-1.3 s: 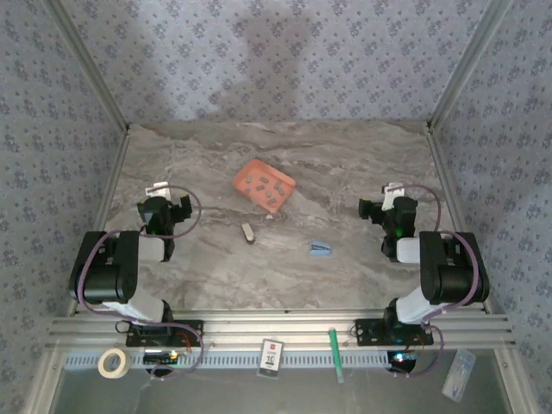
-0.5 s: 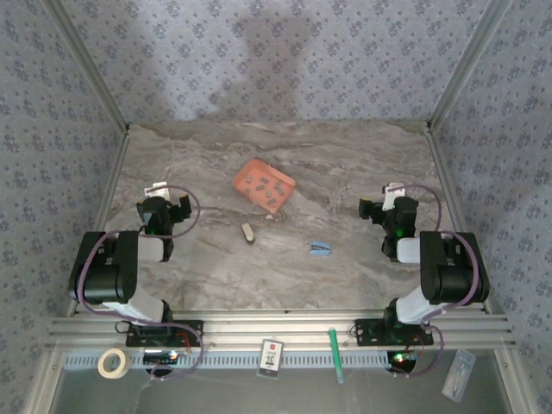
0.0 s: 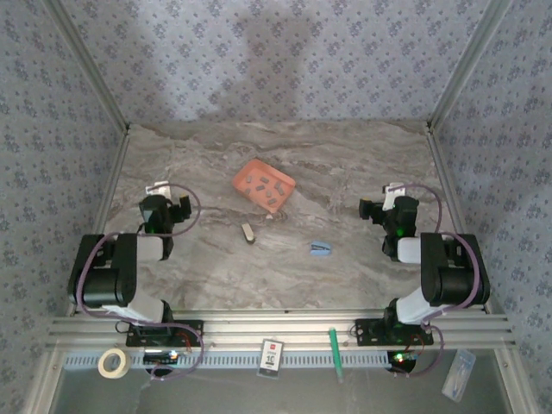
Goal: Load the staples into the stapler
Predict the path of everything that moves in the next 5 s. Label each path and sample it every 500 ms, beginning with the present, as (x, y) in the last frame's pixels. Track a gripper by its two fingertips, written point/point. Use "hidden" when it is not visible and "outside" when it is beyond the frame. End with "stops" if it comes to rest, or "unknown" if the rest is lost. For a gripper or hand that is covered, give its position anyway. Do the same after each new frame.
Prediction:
blue mini stapler: (320, 248) (320, 248) (320, 248) (320, 248) (319, 247) (318, 247) hidden hidden hidden hidden (288, 224)
robot's left gripper: (154, 201)/(181, 197) (185, 185)/(210, 186) (207, 219)/(230, 224) (205, 223)/(228, 227) (207, 226)/(229, 231) (217, 217)/(239, 222) (255, 217)/(272, 224) (268, 216)/(280, 219) (273, 216)/(282, 218) (279, 219)/(280, 220) (275, 223)/(275, 223)
robot's right gripper: (366, 199)/(395, 199) (340, 195)/(364, 179) (324, 258)/(329, 234) (322, 261)/(323, 241) (319, 255)/(319, 243) (315, 246)/(316, 236) (288, 229)/(292, 219) (282, 223)/(286, 212) (280, 220)/(285, 209) (279, 225)/(287, 207) (290, 234)/(297, 214)

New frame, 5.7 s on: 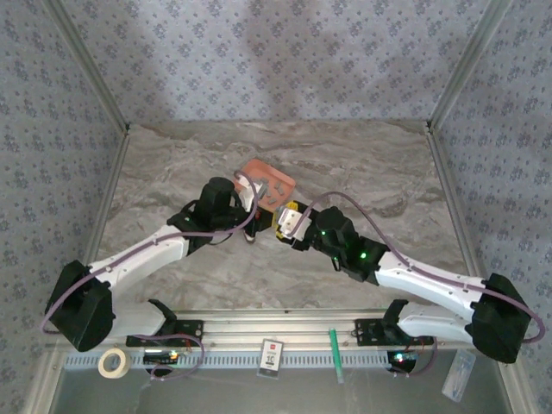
blue mini stapler: (282, 217) (281, 216) (288, 215) (295, 217) (291, 229) (289, 229) (288, 227) (291, 226) (292, 218) (286, 209) (285, 208)
robot's left gripper: (276, 216)/(276, 216) (276, 215)/(276, 215) (278, 216)/(280, 217) (264, 217)/(278, 225) (275, 219)/(278, 243) (283, 226)/(283, 242) (285, 228)/(285, 236) (281, 222)/(281, 230) (277, 213)/(278, 221) (273, 205)/(275, 212) (275, 203)/(278, 211)
robot's right gripper: (278, 225)/(287, 208) (283, 216)/(285, 211) (292, 217)/(294, 213) (299, 218)/(302, 213) (291, 231)/(291, 227) (287, 233)/(288, 228) (288, 231)/(288, 226) (303, 224)/(304, 220) (318, 218)/(324, 210) (310, 206)/(321, 201) (296, 201)/(301, 203)

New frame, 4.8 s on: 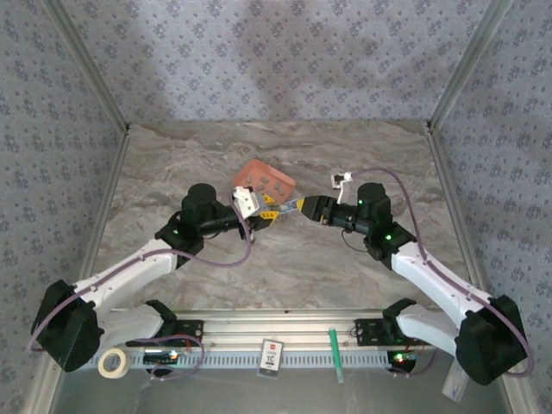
blue mini stapler: (284, 208) (288, 207) (301, 215) (301, 216) (301, 214) (302, 213) hidden hidden hidden hidden (305, 225)
robot's left gripper: (275, 204)/(278, 211) (272, 199)/(279, 218) (276, 205)/(284, 226) (291, 207)/(297, 225) (297, 206)/(303, 221) (299, 207)/(305, 225) (302, 205)/(307, 220) (304, 204)/(307, 209) (299, 219)/(303, 219) (308, 216)/(313, 217) (303, 222)/(312, 223)
robot's right gripper: (298, 202)/(306, 204) (304, 200)/(306, 200) (313, 205)/(316, 205) (308, 210)/(312, 209) (309, 209)/(312, 208) (313, 206)/(316, 206) (309, 208)/(312, 207) (312, 206)/(324, 206) (338, 205)/(352, 210) (340, 213)/(353, 219) (340, 216)/(353, 221)

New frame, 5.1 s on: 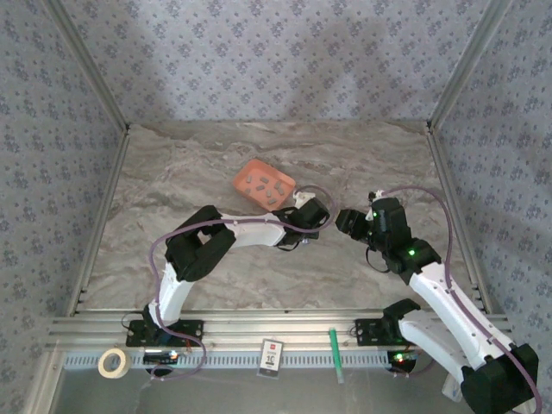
beige mini stapler: hidden hidden (248, 233) (248, 233) (248, 233) (248, 233) (253, 230) (264, 224) (275, 217) (278, 211) (272, 211)
robot's left gripper: (302, 222)/(312, 223) (300, 218)/(315, 219) (264, 210)/(285, 209) (204, 222)/(225, 212) (198, 235)/(217, 223) (197, 237)/(216, 225) (197, 237)/(216, 224) (196, 233)/(215, 222) (213, 218)/(231, 218) (252, 223)/(265, 238) (265, 215)/(277, 230)
robot's right gripper: (340, 216)/(353, 221) (338, 218)/(351, 223) (311, 223)/(326, 224) (267, 230)/(284, 226) (245, 234)/(261, 228) (246, 235)/(259, 230) (244, 234)/(255, 230) (247, 233)/(253, 231) (270, 218)/(276, 217) (284, 210)/(288, 210) (278, 213)/(281, 213)

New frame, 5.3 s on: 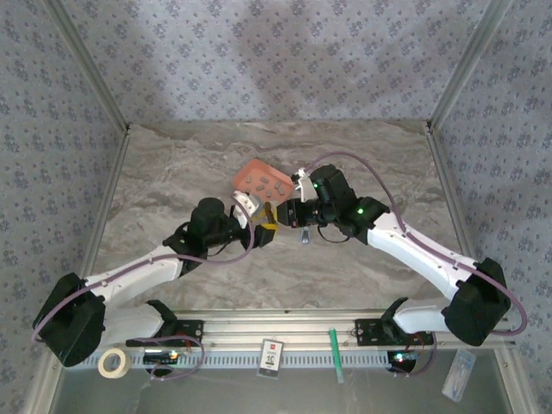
beige mini stapler: (270, 214) (270, 213) (272, 220) (272, 222) (270, 217) (271, 213) (272, 209) (273, 206) (272, 204) (270, 204) (280, 206)
robot's left gripper: (267, 213)/(278, 226) (257, 209)/(270, 220) (256, 209)/(268, 223) (265, 224)/(268, 229) (265, 222)/(268, 226) (266, 223)/(270, 226) (270, 225)/(273, 228) (270, 221)/(273, 223) (268, 216)/(271, 218) (268, 215)/(272, 216) (261, 213)/(275, 218)
robot's right gripper: (276, 214)/(279, 214) (279, 217)/(283, 217) (279, 228)/(282, 227) (279, 230)/(283, 230) (284, 221)/(295, 217) (288, 221)/(300, 208) (279, 213)/(289, 201) (279, 204)/(290, 194) (278, 204)/(293, 196) (266, 201)/(280, 197) (282, 196)/(288, 196)

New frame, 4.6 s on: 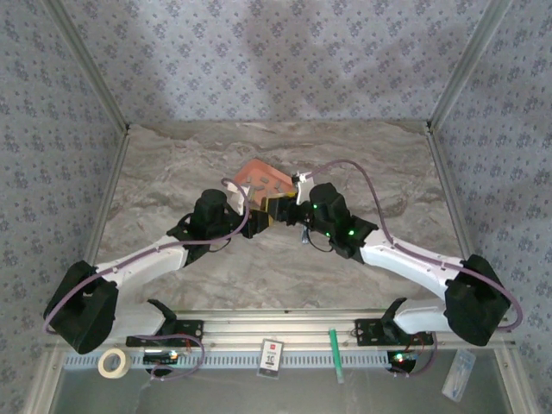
beige mini stapler: (269, 204) (283, 207) (333, 216) (331, 220) (329, 224) stops
orange tray of staples: (264, 185) (264, 185) (264, 185) (264, 185) (264, 185) (264, 185) (264, 185) (264, 185) (264, 185) (265, 190) (268, 199)
robot's left gripper: (268, 215)/(272, 216) (259, 212)/(275, 218) (248, 212)/(268, 218) (237, 213)/(258, 216) (236, 214)/(258, 216) (238, 211)/(259, 214) (236, 202)/(259, 202) (235, 210)/(254, 201) (247, 204)/(262, 195) (250, 205)/(262, 199) (251, 207)/(256, 205)
robot's right gripper: (268, 200)/(278, 197) (290, 194)/(295, 194) (333, 205)/(339, 206) (330, 214)/(336, 215) (326, 217)/(332, 217) (327, 218)/(332, 219) (323, 207)/(340, 208) (318, 204)/(336, 205) (315, 209)/(332, 211) (315, 213)/(332, 215) (315, 214)/(331, 216)

